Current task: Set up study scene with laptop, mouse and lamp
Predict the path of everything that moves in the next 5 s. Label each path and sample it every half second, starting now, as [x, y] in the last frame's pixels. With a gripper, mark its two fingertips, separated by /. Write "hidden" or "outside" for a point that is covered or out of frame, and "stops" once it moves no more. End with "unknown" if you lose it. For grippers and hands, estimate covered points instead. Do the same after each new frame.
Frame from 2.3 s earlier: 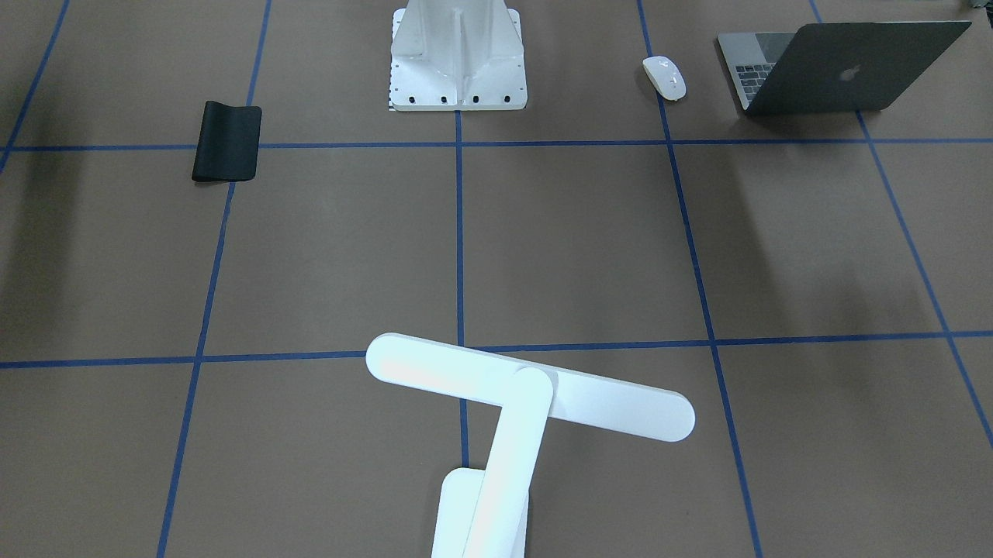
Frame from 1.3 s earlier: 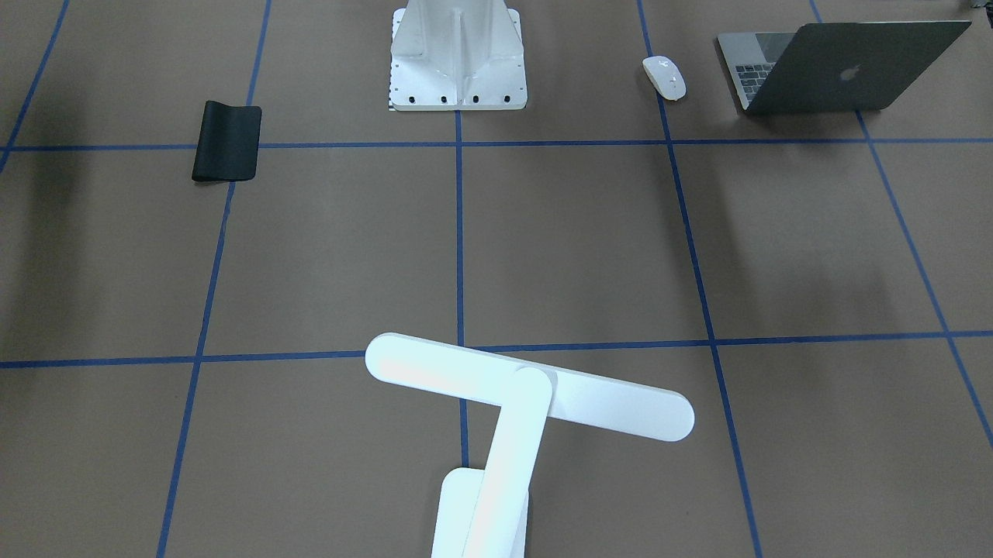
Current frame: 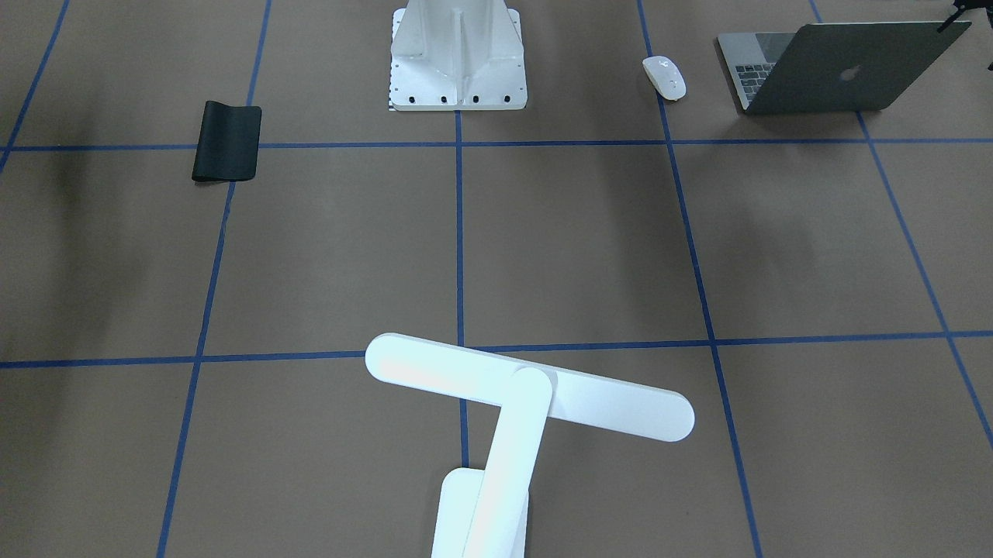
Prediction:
robot's left gripper: [989, 68]/[943, 33] [972, 47]/[929, 14] [977, 50]/[930, 23] [958, 59]/[913, 26] [932, 63]/[894, 24] [925, 61]/[889, 22] [922, 54]/[887, 15] [919, 54]/[886, 14] [920, 59]/[888, 20] [938, 63]/[902, 29] outside/[980, 28]

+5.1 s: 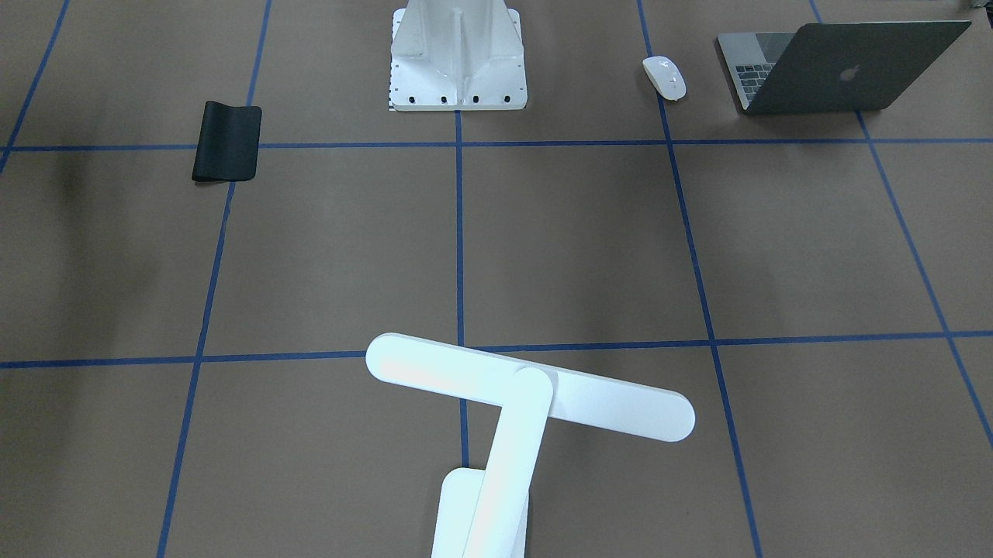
robot's left gripper: outside outside outside outside outside/[978, 60] [980, 94]/[934, 60] [949, 98]/[909, 57] [914, 75]/[884, 31] [905, 63]/[878, 18] [898, 62]/[875, 16] [893, 64]/[871, 18]

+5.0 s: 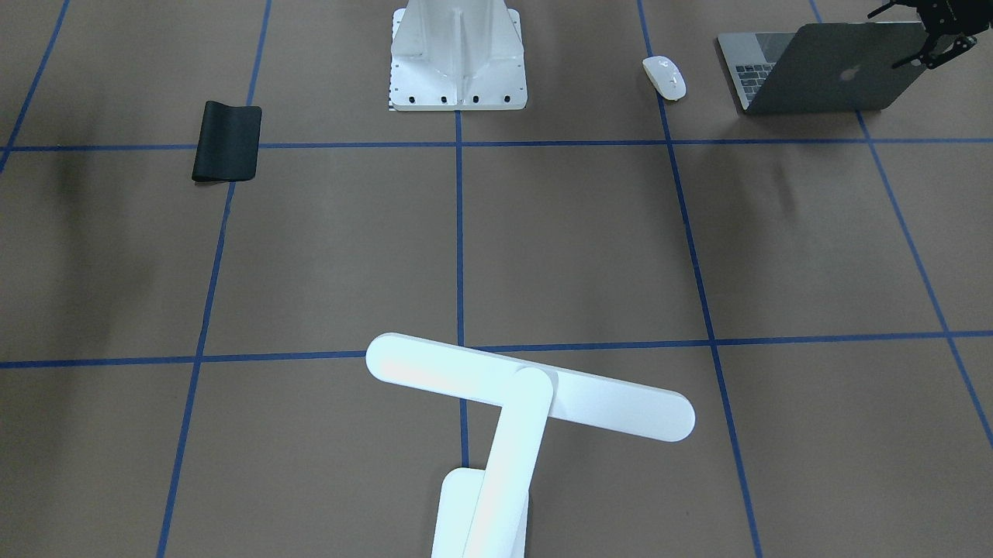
grey laptop: [838, 67] [836, 67] [835, 68] [833, 69] [832, 70] [830, 70] [829, 70] [828, 70] [816, 72] [796, 78] [799, 87]
robot's left gripper: [893, 64]/[871, 18] [895, 66]/[873, 20] [895, 71]/[875, 30] [898, 76]/[879, 36] [903, 79]/[886, 40] [907, 79]/[891, 43] [908, 76]/[896, 49] [910, 74]/[899, 52] [910, 67]/[906, 60] [914, 65]/[912, 62] [916, 65]/[915, 62]

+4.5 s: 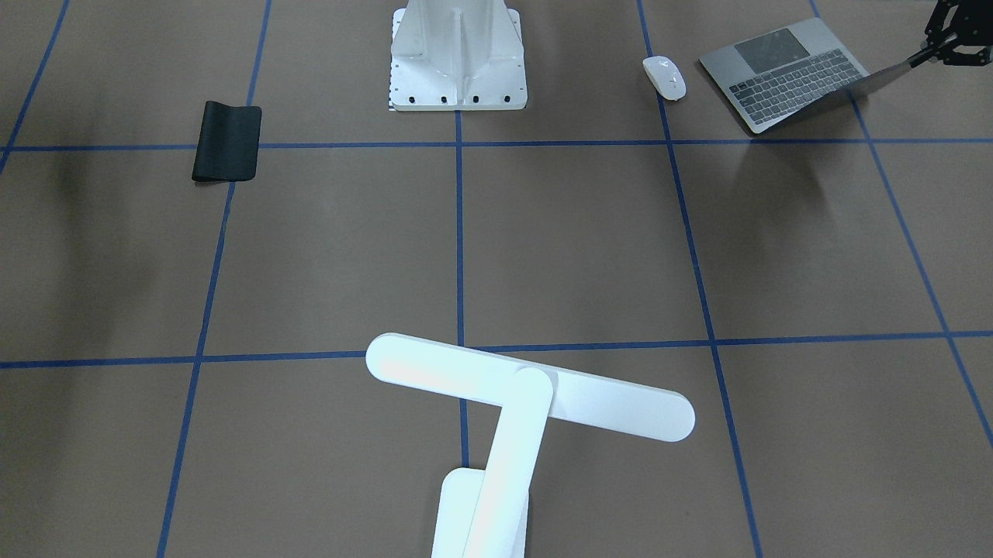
grey laptop: [796, 78] [799, 86] [801, 94] [811, 113] [835, 141] [849, 166] [839, 186] [812, 201] [770, 209] [730, 211] [701, 216]
robot's left gripper: [914, 65]/[912, 62] [916, 65]/[914, 62] [926, 65]/[924, 63] [948, 72]/[946, 69] [978, 84]/[976, 82] outside outside [975, 146]/[972, 143] [922, 168]/[919, 164] [861, 181]/[859, 177] [819, 187]/[817, 183]

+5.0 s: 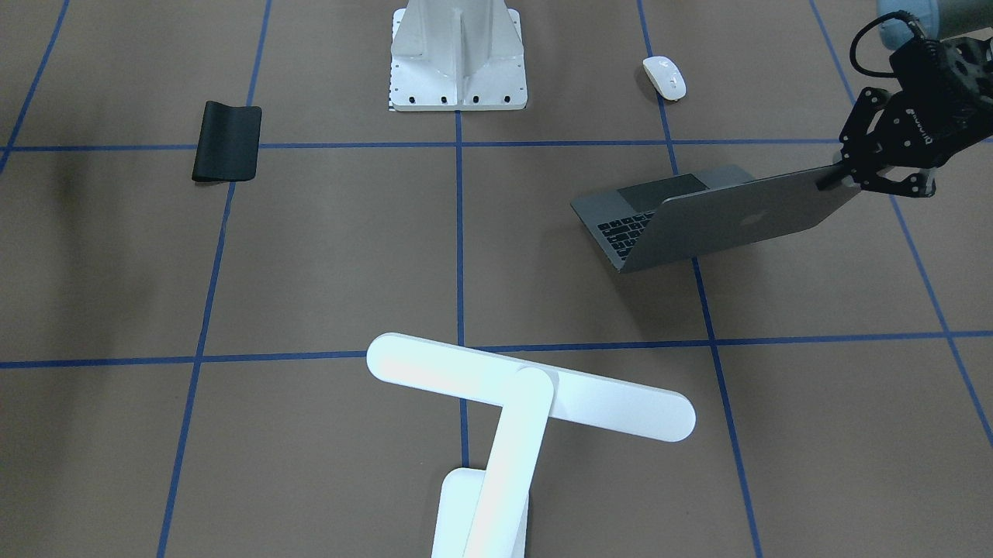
grey laptop: [701, 215] [675, 239] [650, 263] [629, 282] [621, 291] [612, 301] [610, 304] [608, 307] [605, 310] stops
robot's left gripper: [820, 187]/[818, 183] [779, 208]/[777, 204] [743, 246]/[742, 241] [728, 286]/[727, 281] [712, 307]/[711, 302] [707, 322]/[706, 318] [705, 335]/[705, 330] [699, 342]/[699, 337] [685, 357]/[684, 353] stops
robot's right gripper: outside outside outside [8, 208]/outside [20, 210]/outside [24, 210]/outside [26, 209]/outside [28, 208]/outside [31, 210]/outside stops

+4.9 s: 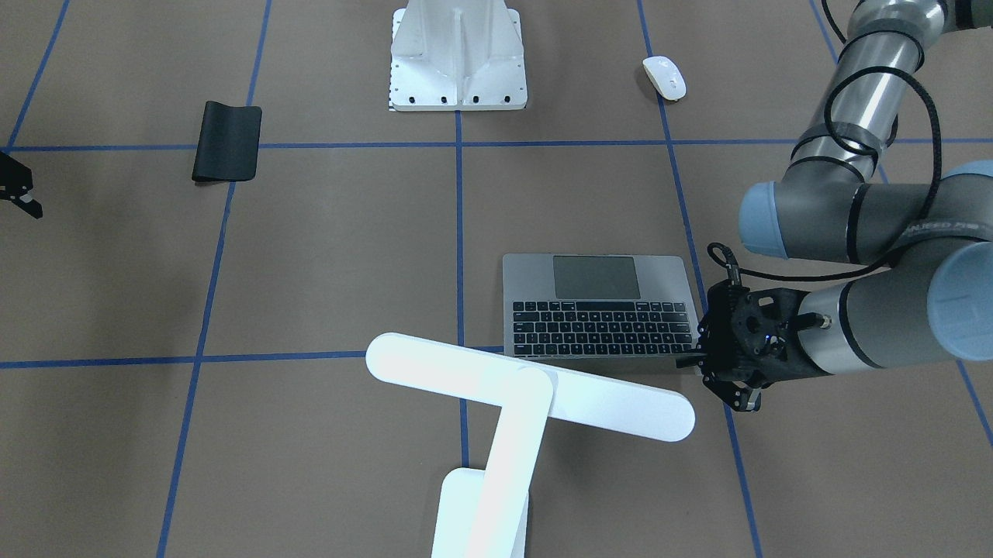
robot's left gripper: [680, 362]/[680, 358] [682, 363]/[681, 359] [690, 361]/[690, 357] [689, 359]/[689, 351] [686, 371]/[684, 326] [736, 355]/[724, 285] [842, 284]/[812, 217] [879, 235]/[841, 183] [902, 174]/[854, 149] [871, 166]/[825, 158] [819, 157]/[774, 149]
robot's right gripper: [35, 213]/outside [35, 213]/outside [36, 214]/outside [35, 215]/outside [35, 216]/outside [52, 214]/outside [102, 189]/[43, 217] [152, 151]/[96, 175] [198, 133]/[145, 154] [216, 126]/[166, 147] [221, 127]/[172, 146]

